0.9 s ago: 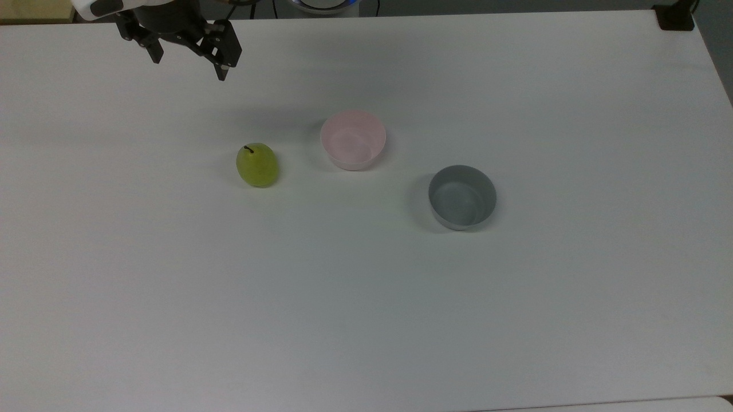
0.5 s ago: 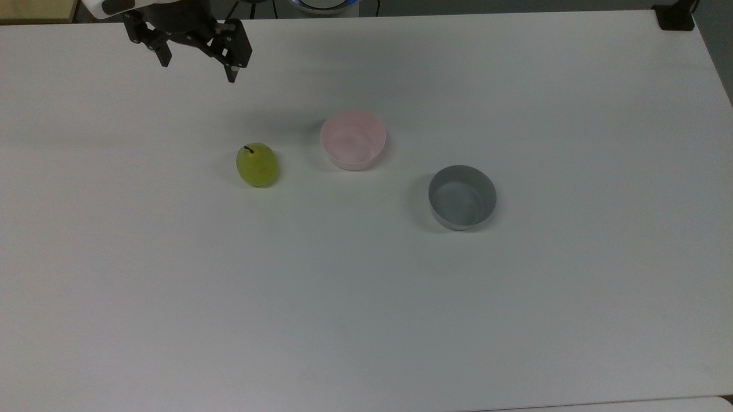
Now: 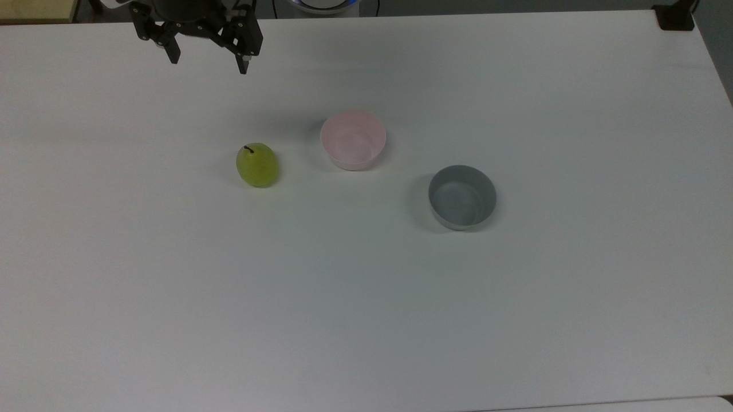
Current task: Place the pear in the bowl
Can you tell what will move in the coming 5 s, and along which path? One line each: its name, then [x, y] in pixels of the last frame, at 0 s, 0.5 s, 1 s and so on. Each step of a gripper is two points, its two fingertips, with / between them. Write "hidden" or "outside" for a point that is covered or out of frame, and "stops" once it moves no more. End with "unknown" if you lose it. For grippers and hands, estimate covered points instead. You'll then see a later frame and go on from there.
green pear: [258, 165] [258, 165] [258, 165] [258, 165] [256, 166] [251, 160] [245, 129] [314, 115] [350, 112] [354, 122] [349, 135]
gripper: [181, 57]/[242, 68] [202, 70]/[261, 75] [208, 119]/[262, 121] [230, 146]/[279, 146] [233, 155]/[281, 154] [237, 155]/[272, 155] [225, 119]/[265, 120] [282, 104]/[321, 100] [338, 102]/[375, 96] [336, 118]/[370, 111] [336, 123]/[369, 117]

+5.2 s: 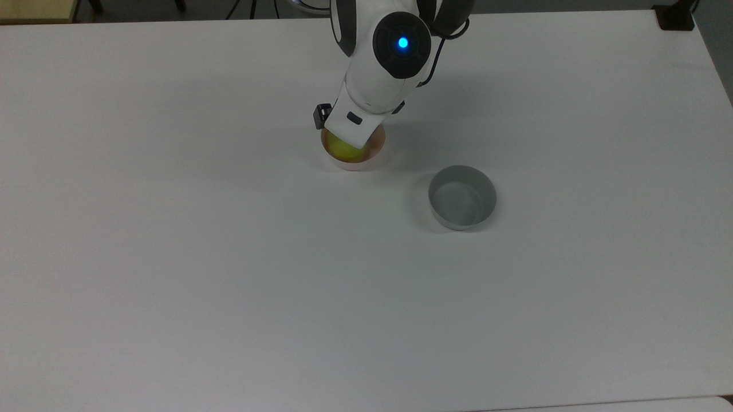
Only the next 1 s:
gripper: [332, 124]/[373, 116] [327, 119]/[375, 112] [262, 74]/[321, 76]

